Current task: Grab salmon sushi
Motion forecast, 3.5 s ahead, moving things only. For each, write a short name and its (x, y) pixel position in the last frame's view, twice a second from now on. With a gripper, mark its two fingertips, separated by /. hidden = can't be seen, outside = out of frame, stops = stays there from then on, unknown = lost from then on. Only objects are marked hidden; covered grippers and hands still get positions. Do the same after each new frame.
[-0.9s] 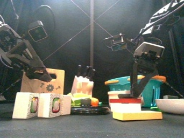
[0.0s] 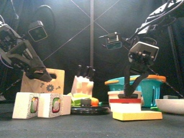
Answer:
red-topped white salmon sushi: (126, 105) (125, 105) (124, 105) (124, 105) (124, 105) (123, 105) (120, 99) (117, 93)
right gripper: (128, 98)/(126, 97) (127, 94)/(125, 93) (126, 85)/(125, 84) (126, 88)/(125, 86) (126, 99)/(125, 97) (127, 111)/(125, 108) (123, 105)/(121, 103) (119, 100)/(118, 98)

